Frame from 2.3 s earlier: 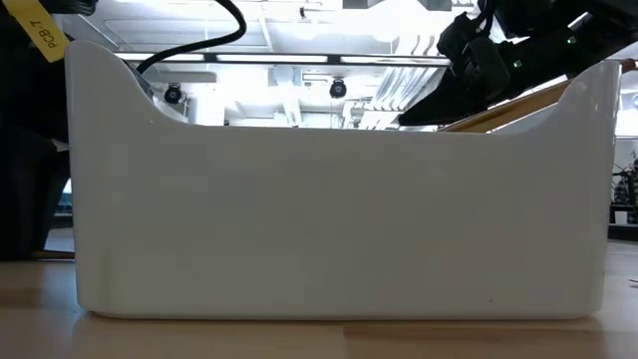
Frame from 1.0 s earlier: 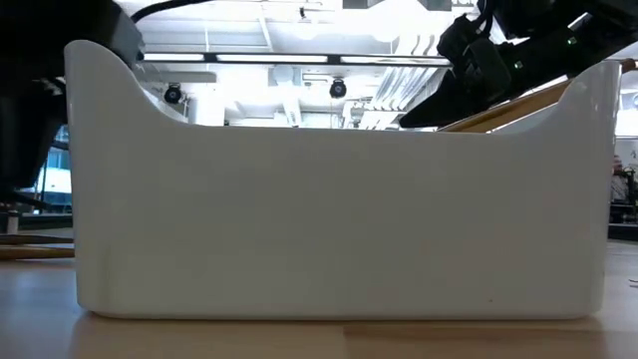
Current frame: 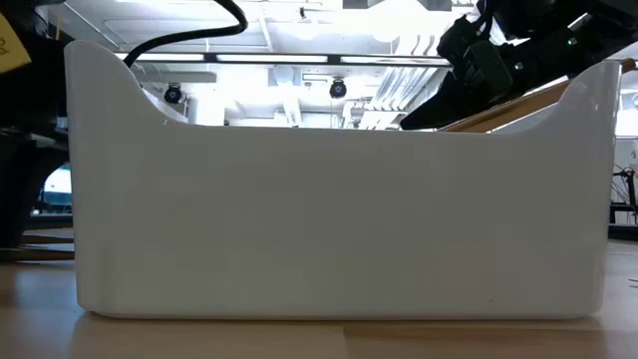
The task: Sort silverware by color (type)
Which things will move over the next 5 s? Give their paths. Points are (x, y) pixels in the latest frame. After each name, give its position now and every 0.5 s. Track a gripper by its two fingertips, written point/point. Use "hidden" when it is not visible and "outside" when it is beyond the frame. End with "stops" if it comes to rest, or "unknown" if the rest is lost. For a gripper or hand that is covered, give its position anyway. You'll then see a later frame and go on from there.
white plastic caddy: (341, 194) (341, 194) (341, 194) (341, 194) (341, 194) (341, 194) (323, 194) stops
wooden knife: (50, 254) (73, 211) (130, 102) (187, 55) (245, 8) (325, 70) (325, 79) hidden hidden hidden hidden
robot's left gripper: outside (50, 168)/(48, 168) (178, 46)/(177, 46) outside outside outside (358, 11)/(354, 3) (331, 33)/(318, 22) outside (227, 32)/(226, 32) (229, 88)/(229, 88)
robot's right gripper: (401, 125)/(401, 125) (401, 125)/(401, 125) (401, 126)/(401, 126) (413, 136)/(413, 136) (422, 149)/(422, 149) (423, 150)/(423, 150) (423, 150)/(423, 150) (423, 150)/(423, 150) (420, 147)/(420, 147) (435, 167)/(435, 167) (465, 194)/(470, 194)

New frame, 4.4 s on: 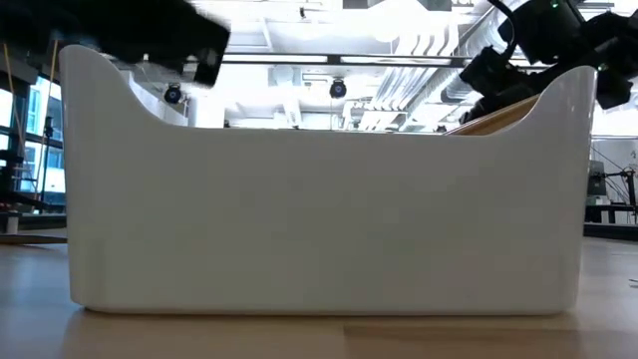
silver metal utensil: hidden hidden hidden hidden hidden (414, 127) hidden hidden (377, 131) hidden hidden
robot's left gripper: outside (228, 78)/(228, 78) (231, 92)/(231, 92) (231, 93)/(231, 93) (231, 96)/(231, 96) (232, 96)/(232, 96) (233, 97)/(233, 97) (233, 97)/(233, 97) (232, 99)/(232, 99) stops
robot's right gripper: (428, 159)/(428, 159) (460, 187)/(462, 186) (460, 221)/(472, 220) (463, 237)/(466, 237) (467, 213)/(467, 213) (445, 139)/(446, 140) (378, 134)/(379, 135) (363, 165)/(364, 165) (361, 138)/(361, 139) (368, 148)/(369, 148) (357, 164)/(359, 165)

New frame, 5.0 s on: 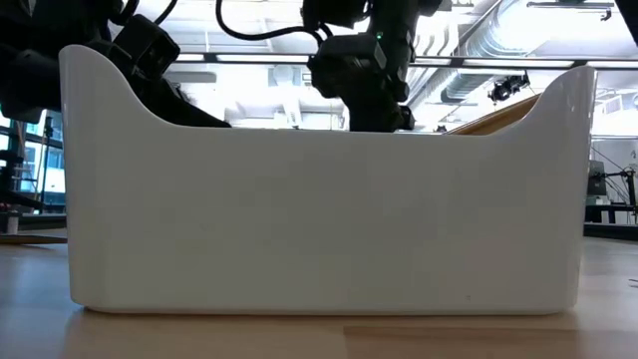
robot's left gripper: (231, 102)/(231, 102) (231, 104)/(231, 104) (224, 107)/(224, 107) (86, 108)/(85, 108) outside outside outside (126, 71)/(125, 71) (282, 35)/(282, 35) (327, 67)/(327, 68) (344, 116)/(344, 117)
robot's right gripper: (357, 164)/(359, 165) (354, 149)/(357, 152) (365, 116)/(365, 116) (412, 67)/(412, 67) (417, 68)/(417, 68) stops

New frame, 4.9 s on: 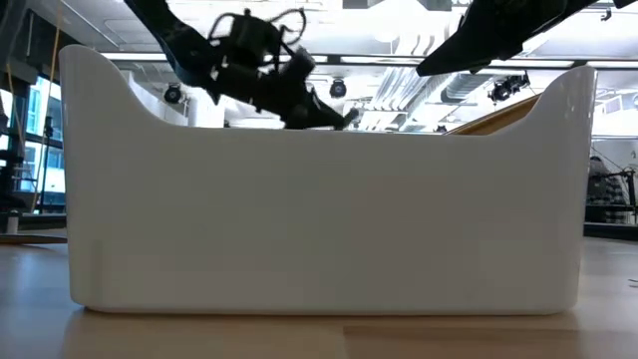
silver metal knife: hidden hidden hidden hidden hidden hidden (560, 239) (548, 243) (548, 242) (548, 242) (452, 118)
robot's left gripper: (343, 105)/(343, 105) (340, 138)/(340, 139) (332, 134)/(333, 136) (297, 116)/(297, 116) (256, 110)/(256, 110) (256, 111)/(256, 111) (255, 112)/(255, 112) (255, 113)/(255, 113) stops
robot's right gripper: (417, 72)/(417, 72) (418, 72)/(418, 72) (422, 79)/(422, 79) (465, 159)/(461, 159) (539, 238)/(515, 234) (547, 268)/(522, 258) (498, 236)/(496, 235) (510, 220)/(505, 217) (499, 246)/(491, 241) (483, 241)/(483, 241) (435, 112)/(435, 112)

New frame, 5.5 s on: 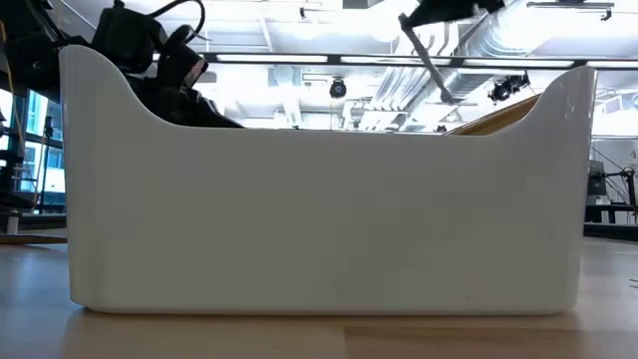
white plastic caddy: (325, 194) (325, 194) (325, 194) (325, 194) (325, 194) (325, 194) (325, 194) (325, 194) (325, 194) (320, 194) (311, 193)
silver metal knife: (427, 60) (393, 58) (358, 56) (343, 53) (354, 50) (366, 47) (370, 47) (333, 57) (304, 76) (297, 73) (287, 67)
robot's left gripper: (255, 113)/(254, 113) (273, 61)/(269, 57) (289, 11)/(286, 4) outside outside outside outside (342, 7)/(343, 8) (310, 46)/(308, 46) (326, 23)/(324, 22) (319, 4)/(318, 2)
robot's right gripper: (400, 26)/(400, 26) outside outside outside outside outside outside outside (373, 0)/(374, 0) (383, 15)/(383, 15) (384, 19)/(384, 19)

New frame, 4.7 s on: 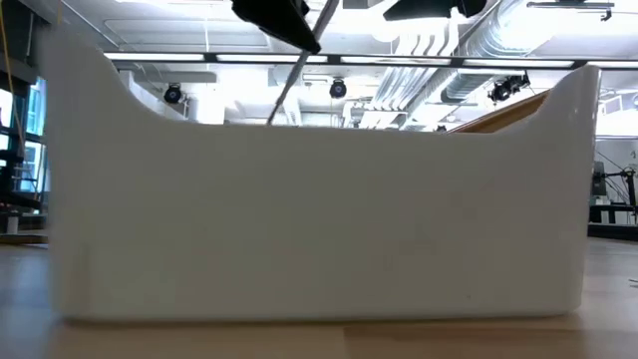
white plastic caddy: (317, 193) (308, 192) (302, 191) stops
silver metal knife: (296, 70) (281, 65) (285, 80) (300, 102) (293, 89) (284, 118) hidden hidden hidden hidden hidden
robot's left gripper: (316, 22)/(315, 21) outside (315, 46)/(313, 45) (322, 83)/(321, 83) (303, 60)/(302, 60) (295, 89)/(294, 89) (300, 104)/(297, 104) (276, 85)/(275, 85) (209, 92)/(208, 92) (185, 124)/(184, 123) (173, 154)/(173, 154)
robot's right gripper: (384, 19)/(384, 19) (385, 21)/(385, 21) (386, 26)/(386, 26) (388, 29)/(388, 29) (389, 35)/(389, 35) (389, 36)/(389, 36) (390, 39)/(390, 39) (398, 62)/(398, 62) (384, 96)/(384, 96) (374, 115)/(374, 115) (375, 117)/(375, 117)

